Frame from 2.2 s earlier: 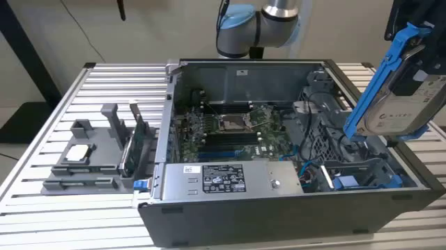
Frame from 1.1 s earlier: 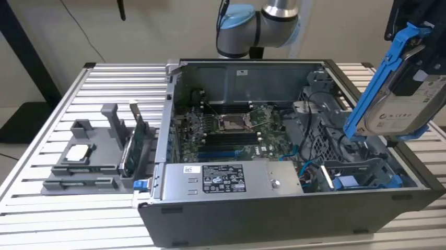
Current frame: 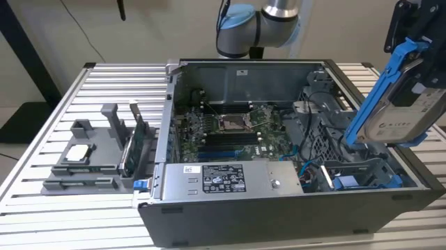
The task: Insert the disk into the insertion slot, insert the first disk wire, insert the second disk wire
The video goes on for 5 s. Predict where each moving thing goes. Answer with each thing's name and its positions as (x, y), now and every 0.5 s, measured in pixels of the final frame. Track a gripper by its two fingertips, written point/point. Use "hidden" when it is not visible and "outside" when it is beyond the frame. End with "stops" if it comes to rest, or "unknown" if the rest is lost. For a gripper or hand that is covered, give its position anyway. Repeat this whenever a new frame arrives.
hard disk in blue caddy: (409, 98) (411, 106) (410, 109) (408, 113) (404, 117) (398, 122) (392, 126) (387, 131) (383, 133) (380, 136) (378, 139)
gripper: (388, 92)/(399, 103) (390, 100)/(402, 111) (390, 103)/(401, 115) (388, 104)/(398, 117) (386, 110)/(396, 122) (381, 115)/(390, 127) (377, 119)/(385, 132) (371, 124)/(379, 136) (366, 126)/(375, 138) (364, 128)/(372, 140) (363, 132)/(371, 144)

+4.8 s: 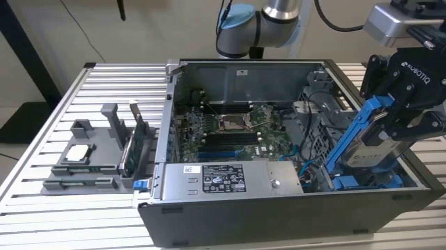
hard disk in blue caddy: (379, 137) (377, 141) (375, 145) (369, 155) (363, 164) (356, 174) (350, 184) (348, 187) stops
gripper: (363, 130)/(371, 142) (361, 134)/(369, 146) (359, 138)/(366, 150) (356, 142)/(364, 154) (355, 143)/(363, 155) (356, 144)/(363, 156) (355, 142)/(364, 157) (355, 138)/(367, 158) (356, 136)/(369, 155) (356, 134)/(369, 153) (356, 131)/(369, 150)

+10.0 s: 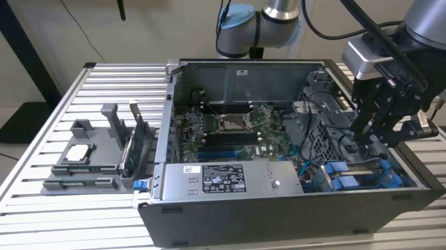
gripper: (357, 129)/(366, 143) (358, 132)/(364, 141) (359, 133)/(363, 139) (359, 134)/(362, 139) (359, 134)/(362, 139) (360, 134)/(363, 139) (362, 135)/(365, 139) (363, 135)/(366, 140) stops

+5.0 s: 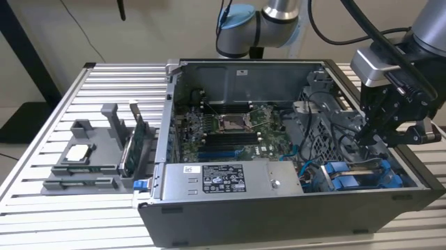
gripper: (365, 138)/(369, 142) (365, 138)/(369, 142) (365, 138)/(369, 143) (366, 140)/(370, 145) (367, 143)/(371, 147) (367, 144)/(371, 148) (368, 146)/(372, 150) stops

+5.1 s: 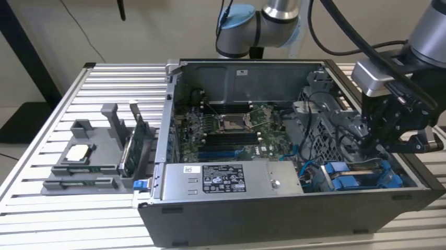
gripper: (369, 148)/(372, 152) (372, 148)/(375, 153) (374, 150)/(377, 154) (373, 151)/(377, 156) (373, 153)/(376, 157) (372, 154)/(376, 159) stops

